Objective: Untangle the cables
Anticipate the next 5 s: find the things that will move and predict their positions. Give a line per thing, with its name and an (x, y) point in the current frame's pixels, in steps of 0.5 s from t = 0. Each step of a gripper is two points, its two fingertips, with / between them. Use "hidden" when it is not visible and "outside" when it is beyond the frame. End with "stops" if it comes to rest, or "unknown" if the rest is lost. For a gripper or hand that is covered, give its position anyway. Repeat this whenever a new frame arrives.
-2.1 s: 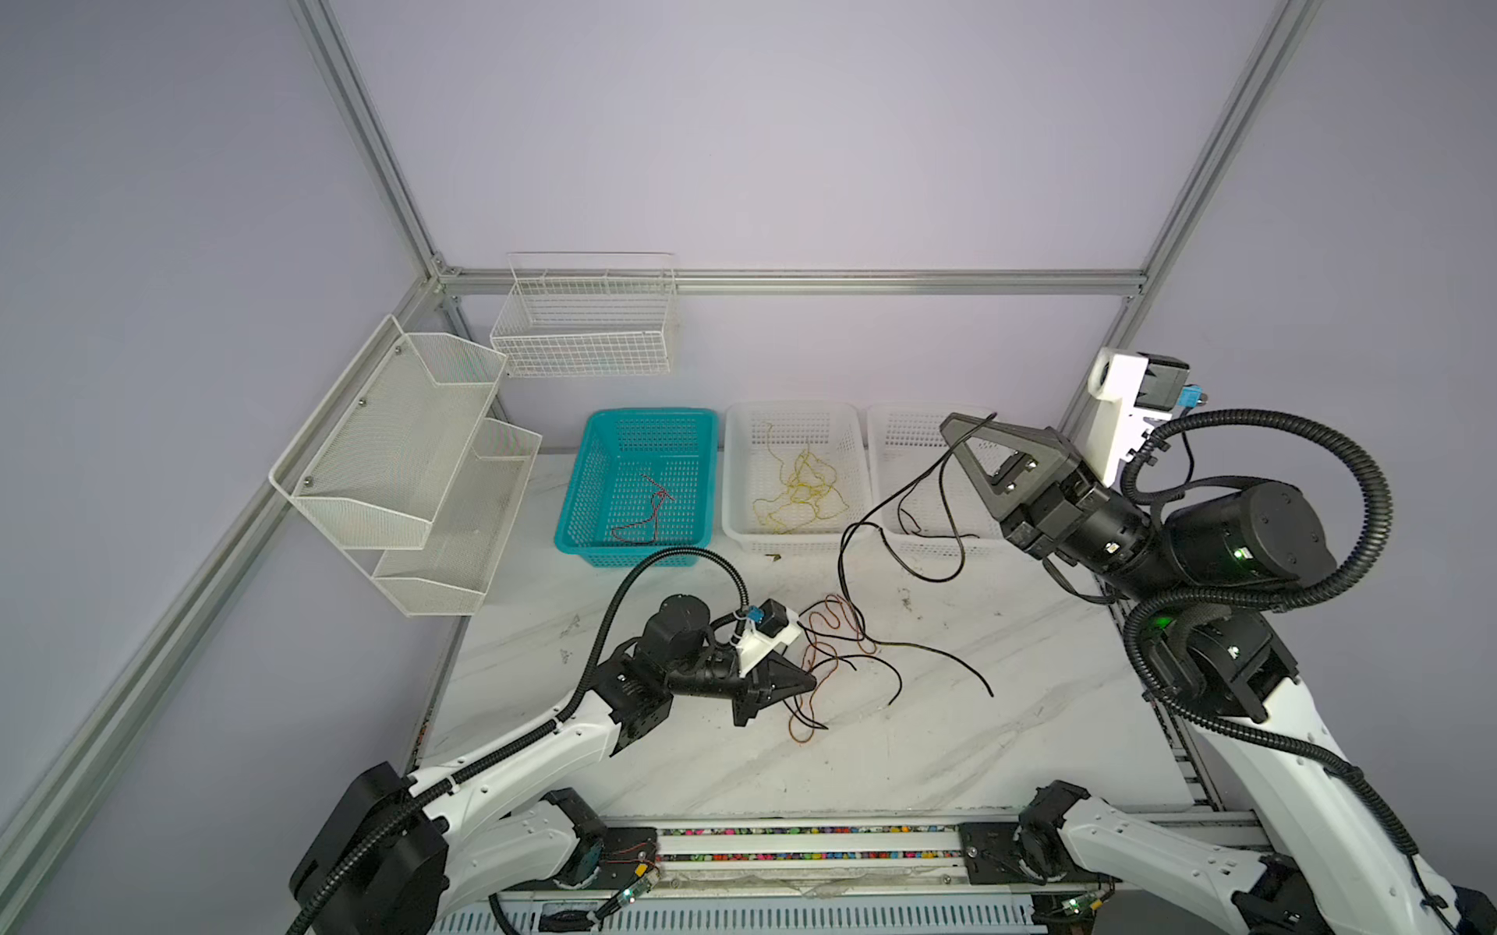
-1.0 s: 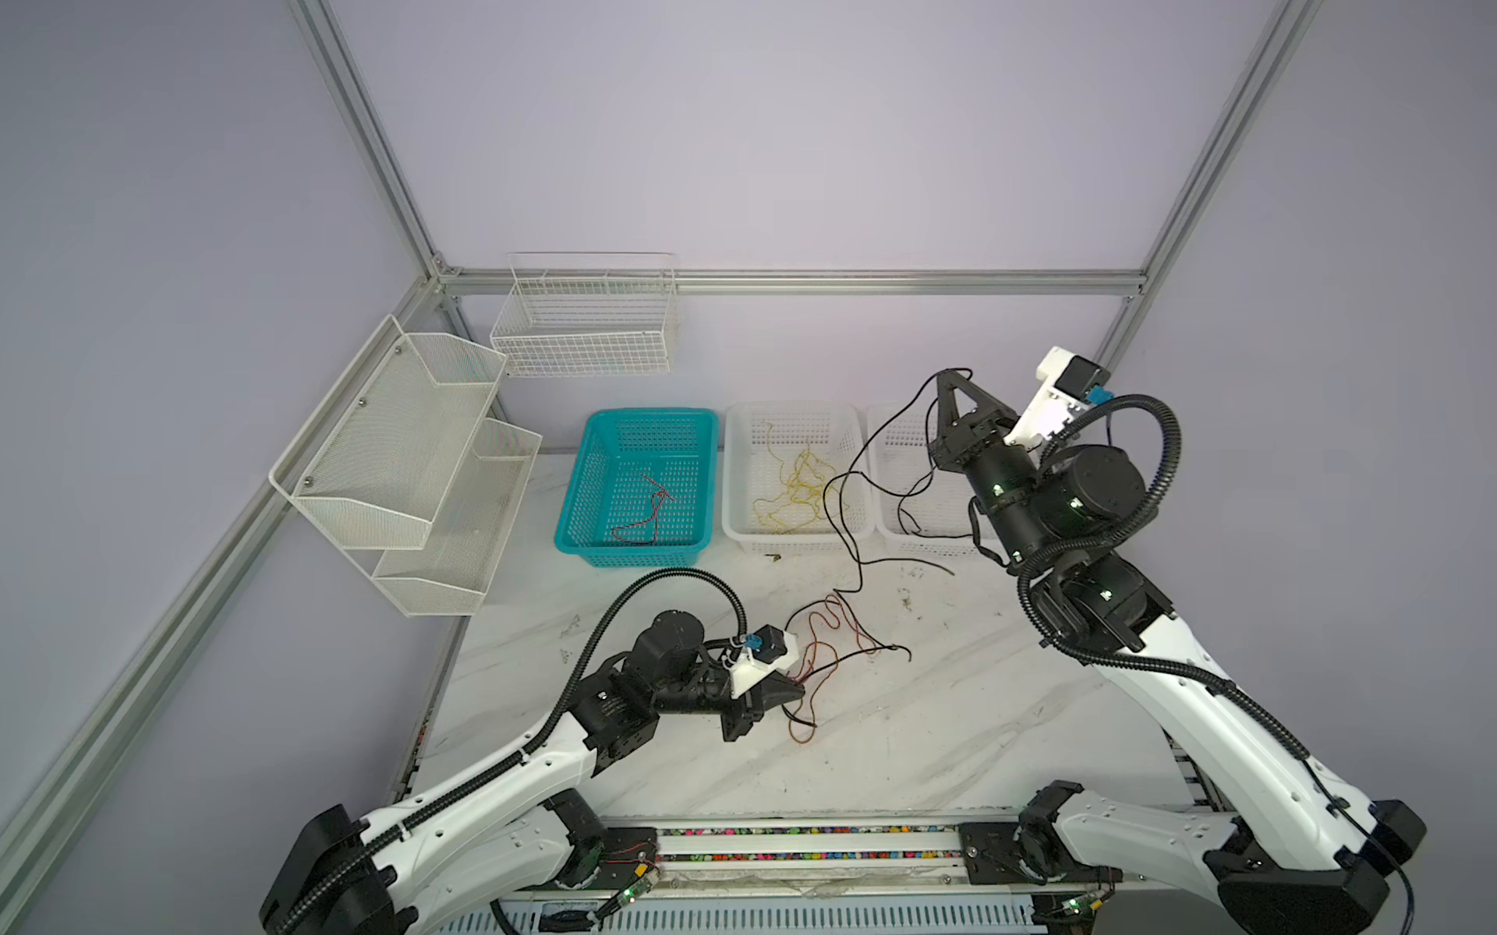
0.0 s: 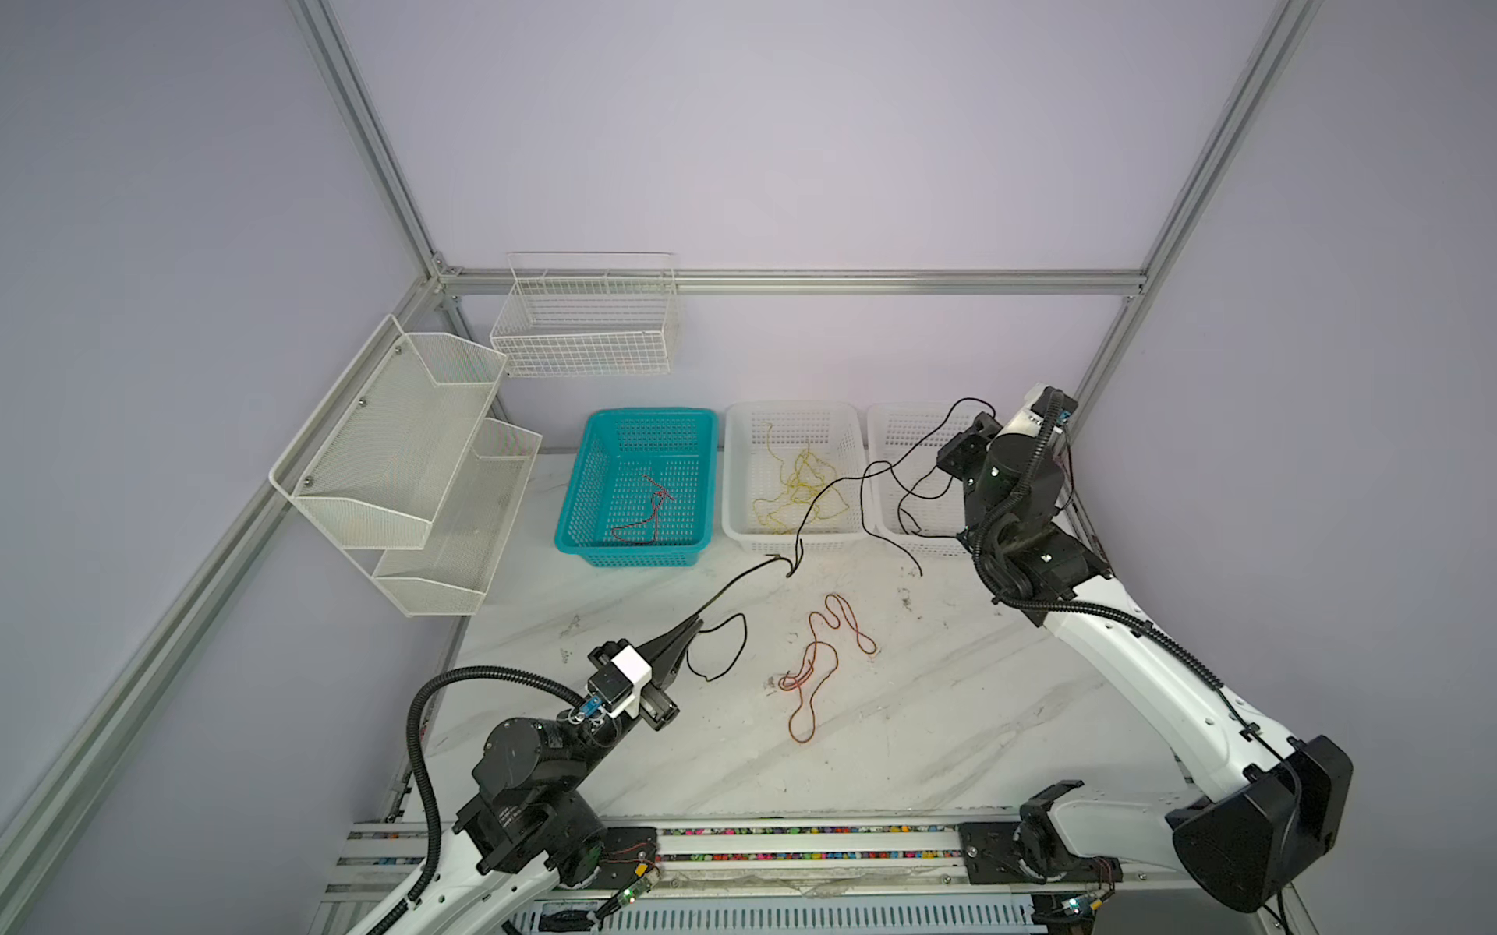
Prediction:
long black cable: (896, 479) (922, 458) (947, 437) (927, 449) (925, 467) (915, 483) (918, 497) (930, 502) stops
short black cable: (732, 615) (738, 630) (744, 645) (750, 648) (755, 652) (757, 654) (758, 654) (758, 654) (771, 623) (780, 605) (787, 594)
robot's left gripper: (701, 617)/(703, 619) (671, 596)/(673, 598) (755, 639)/(756, 641) (761, 642)/(762, 644) (762, 648)/(764, 650) (764, 651)/(765, 653) (765, 654)/(766, 656) (765, 654)/(766, 657) (768, 609)/(770, 611) (776, 570)/(777, 571) (783, 557)/(785, 558)
robot's right gripper: (984, 416)/(985, 417) (1005, 427)/(1006, 428) (1047, 377)/(1049, 378) (1019, 355)/(1020, 356) (1016, 364)/(1017, 365) (977, 419)/(978, 419) (952, 453)/(968, 463) (941, 435)/(967, 452) (884, 505)/(907, 505) (860, 596)/(876, 581) (811, 627)/(825, 610)

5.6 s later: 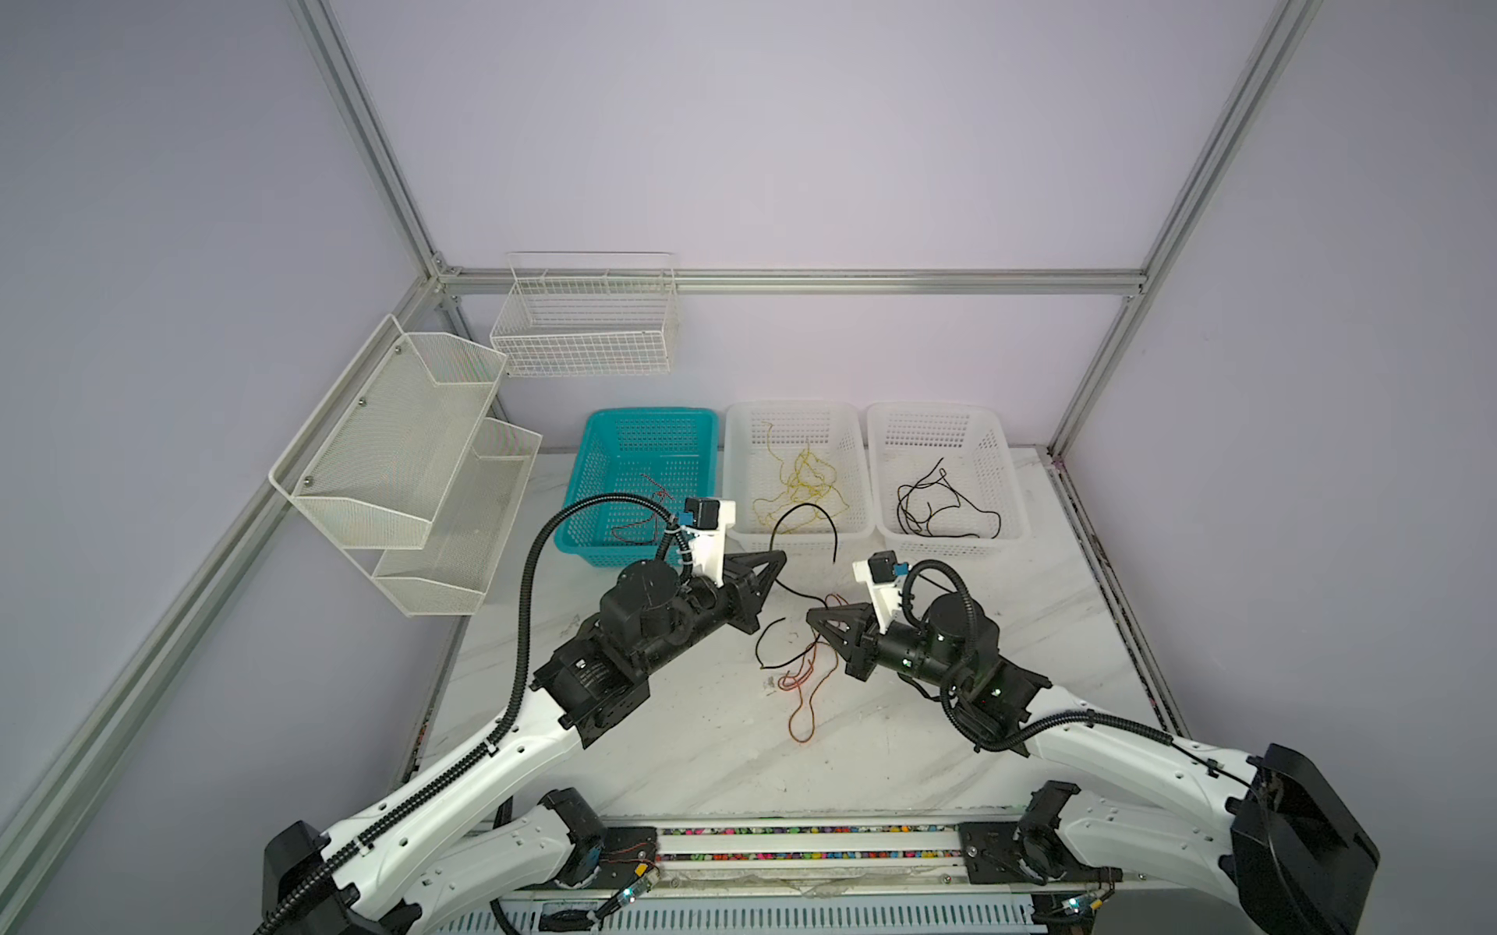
short black cable: (795, 580) (846, 539) (897, 498) (939, 459) (947, 440) (936, 458) (924, 484) stops
robot's left gripper: (782, 556)/(784, 556) (746, 555)/(778, 570) (685, 551)/(750, 582) (673, 556)/(739, 582) (670, 554)/(737, 580) (673, 555)/(739, 582) stops
robot's right gripper: (810, 616)/(810, 615) (856, 571)/(857, 570) (909, 510)/(910, 510) (944, 440)/(946, 441) (973, 393)/(974, 393) (955, 416)/(957, 416) (937, 454)/(947, 460) (946, 439)/(965, 452) (899, 533)/(919, 541) (859, 601)/(879, 605) (849, 615)/(860, 616)

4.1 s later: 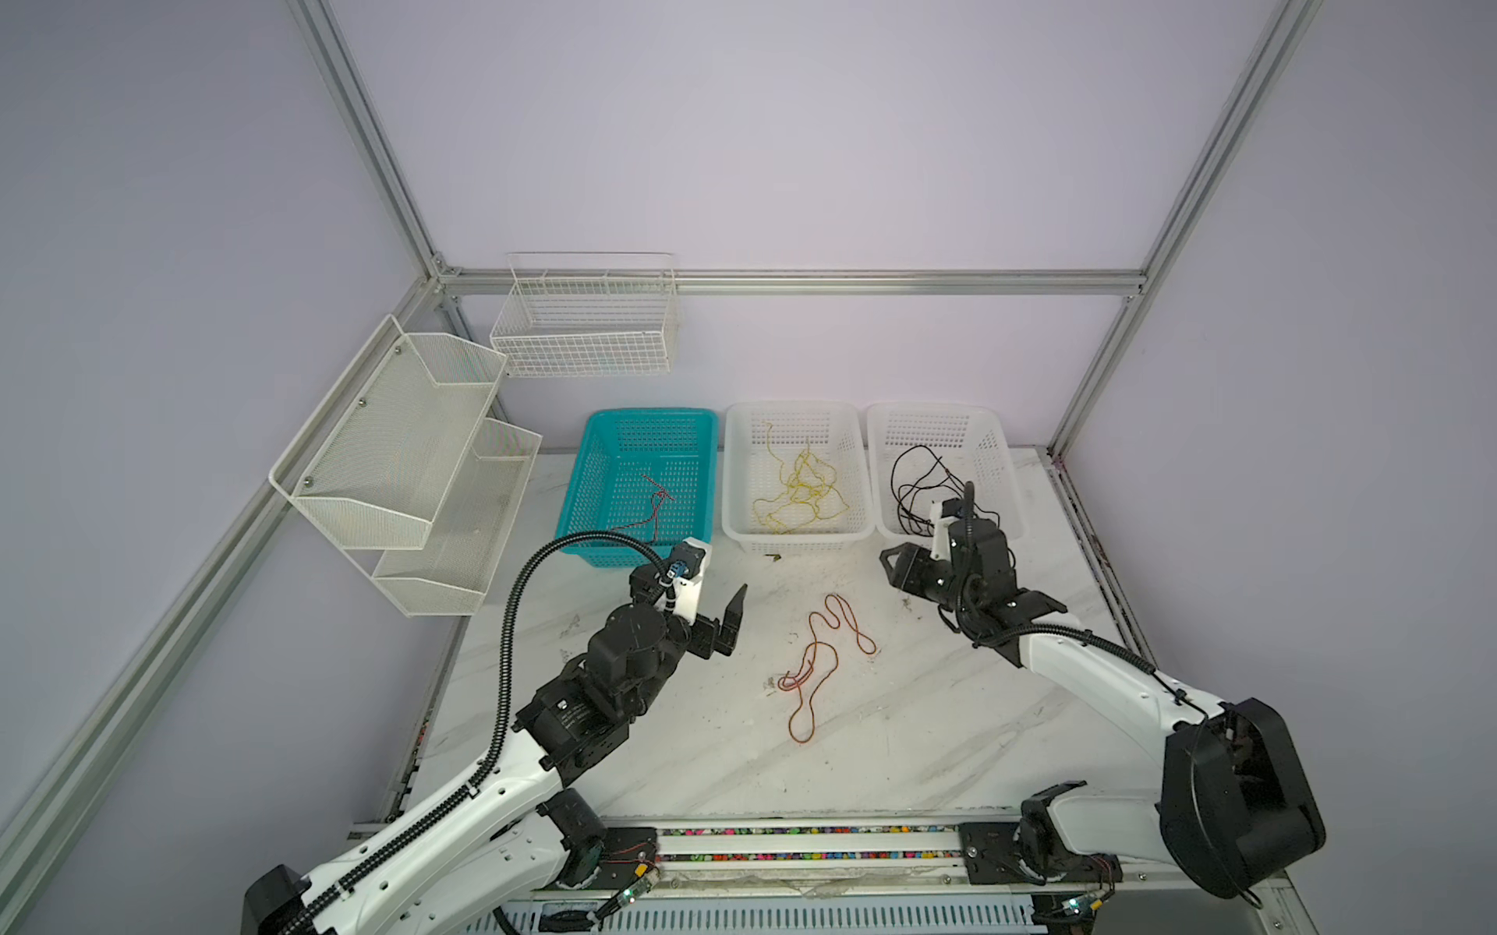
red cable: (837, 626) (837, 626) (837, 626) (837, 608) (837, 561) (830, 575) (818, 588) (808, 596) (799, 605) (784, 603) (776, 589)
red cable: (805, 692) (805, 692) (805, 692) (805, 692) (801, 618) (789, 681) (781, 720) (779, 722) (775, 725) (756, 725) (764, 718)
robot's left gripper: (680, 558)/(744, 587) (680, 560)/(744, 589) (682, 561)/(746, 591) (685, 562)/(748, 592) (692, 563)/(753, 597) (716, 565)/(773, 606) (763, 588)/(807, 635) (766, 571)/(805, 607) (791, 595)/(796, 601) (780, 599)/(781, 600) (763, 569)/(765, 570)
robot's right gripper: (883, 556)/(903, 562) (854, 609)/(873, 612) (851, 617)/(858, 618) (858, 595)/(859, 595) (867, 541)/(868, 541) (851, 554)/(851, 554) (849, 560)/(849, 560) (834, 576)/(835, 576) (827, 583)/(827, 583) (820, 589)/(824, 584) (816, 634)/(827, 621)

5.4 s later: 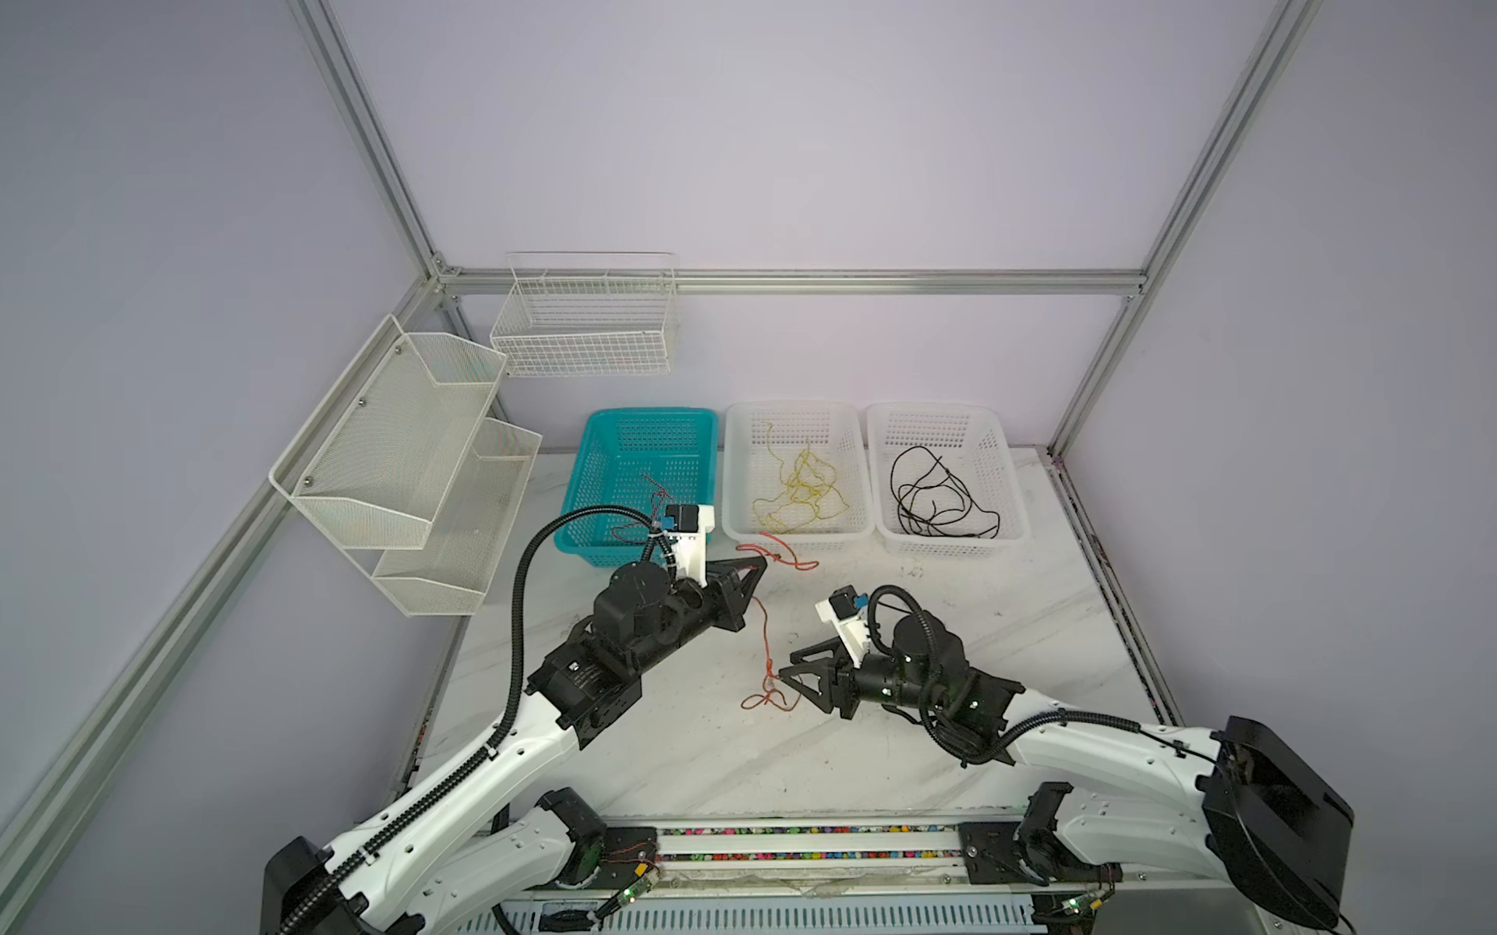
red cable: (774, 575) (777, 575) (777, 575) (749, 555) (715, 542) (672, 484) (656, 501) (648, 503) (641, 465) (647, 487) (642, 500)
robot's left gripper: (762, 561)/(764, 562) (766, 561)/(768, 561) (765, 561)/(767, 561) (740, 541)/(743, 541) (712, 534)/(714, 534) (663, 470)/(665, 470) (656, 459)/(658, 459) (646, 475)/(648, 475) (633, 429)/(635, 429) (643, 445)/(645, 445) (626, 449)/(656, 448)
robot's right gripper: (782, 673)/(793, 658) (763, 692)/(774, 675) (758, 690)/(759, 689) (756, 692)/(756, 691) (752, 696)/(753, 694) (759, 690)/(759, 689) (774, 684)/(774, 682) stops

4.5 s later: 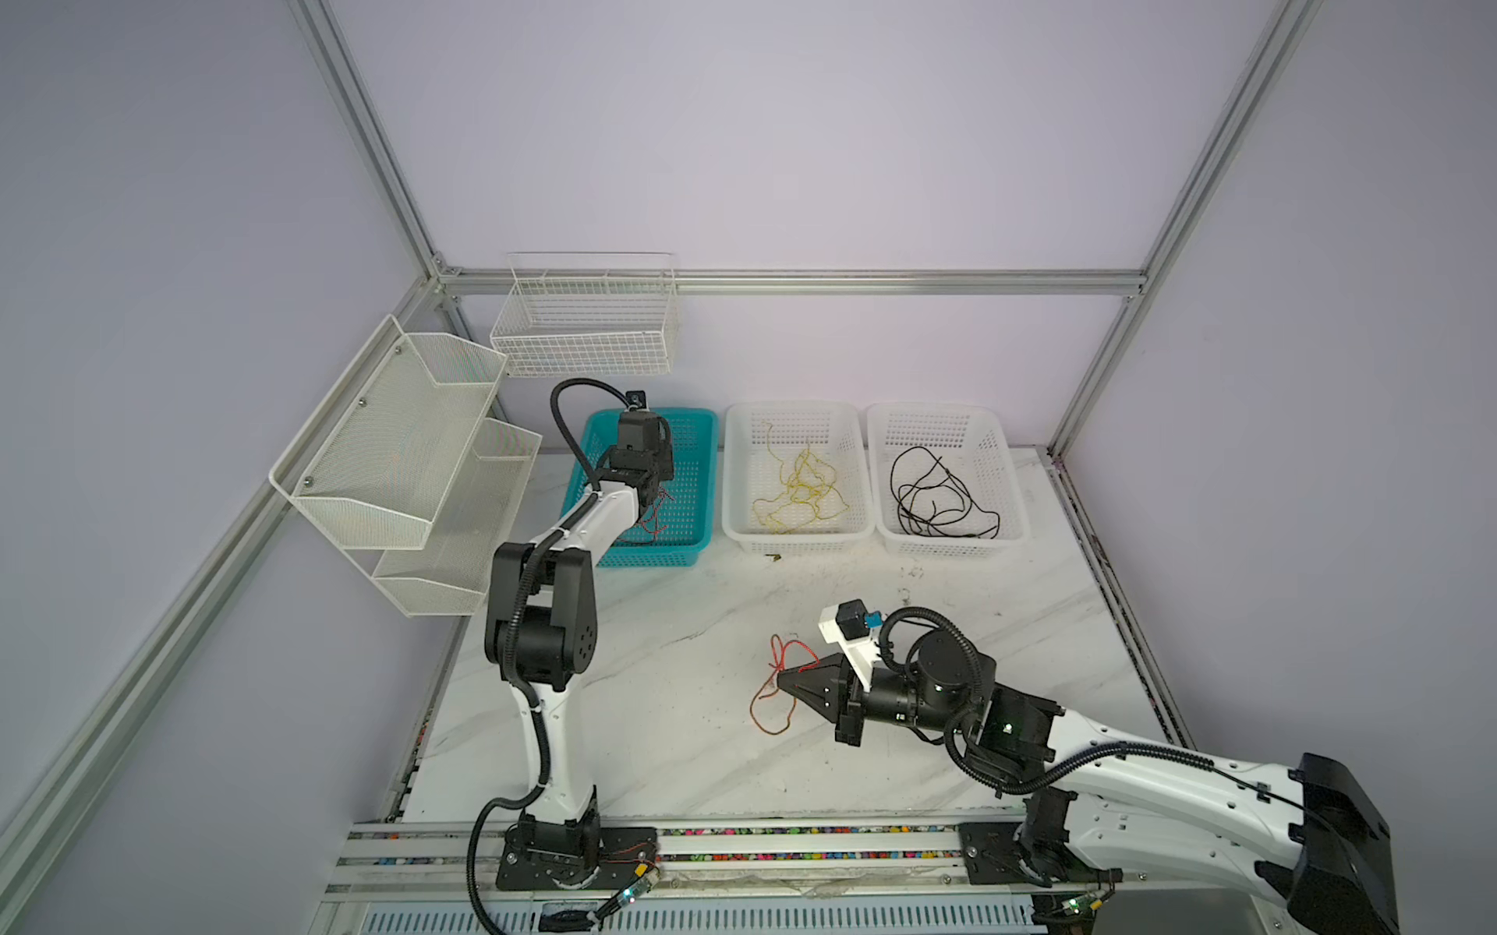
red cable: (779, 678) (779, 678) (781, 648) (757, 592) (713, 544) (692, 490) (682, 471) (671, 476) (671, 496) stops
robot's left gripper: (643, 447)/(645, 447) (624, 447)/(657, 447) (569, 426)/(633, 408) (544, 541)/(607, 515) (542, 598)/(609, 577) stops
robot's right gripper: (779, 681)/(780, 680) (780, 682)/(780, 681) (781, 651)/(782, 649) (756, 592)/(756, 591) (707, 541)/(709, 541) (687, 487)/(688, 487) (678, 464)/(679, 463) (665, 474)/(666, 474) (668, 497)/(669, 496) (661, 499)/(666, 497) (654, 502)/(672, 495)

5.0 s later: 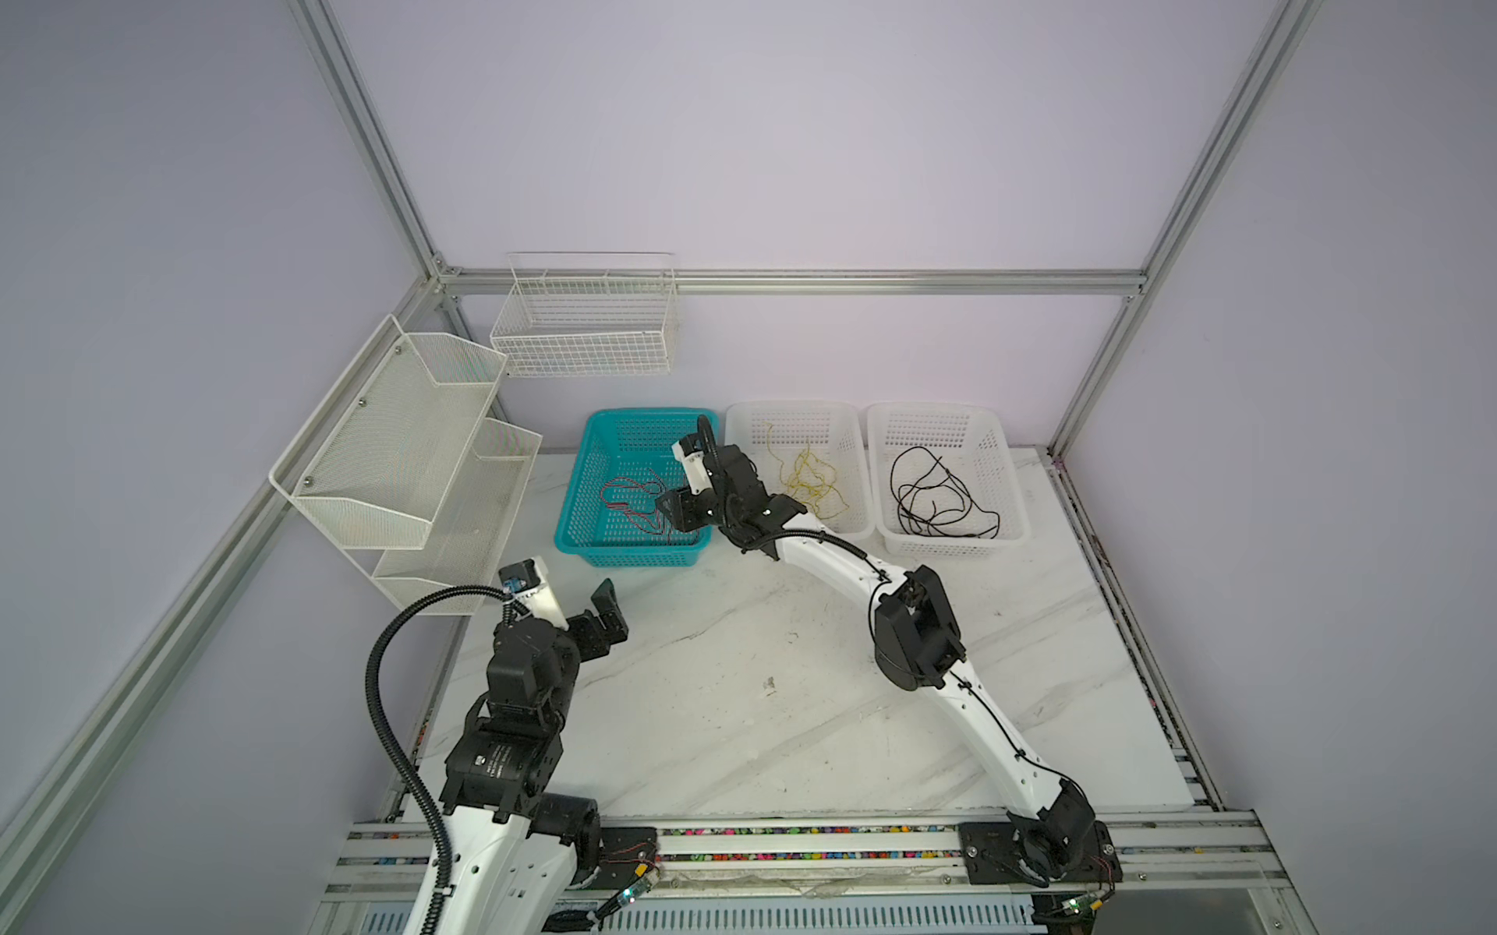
robot's left gripper: (543, 602)/(610, 583) (543, 602)/(610, 583) (539, 604)/(606, 582) (547, 603)/(611, 579) (569, 585)/(630, 568) (560, 570)/(621, 552) (555, 554)/(616, 539) (564, 570)/(624, 562) stops
robot's right gripper: (654, 502)/(672, 496) (652, 444)/(698, 424) (730, 469)/(784, 446) (855, 474)/(916, 470) (940, 506)/(1000, 520) (967, 527)/(1024, 545) (972, 526)/(1028, 546) (971, 525)/(1027, 544) (975, 523)/(1031, 542) (968, 523)/(1023, 538) (959, 526)/(1014, 535)

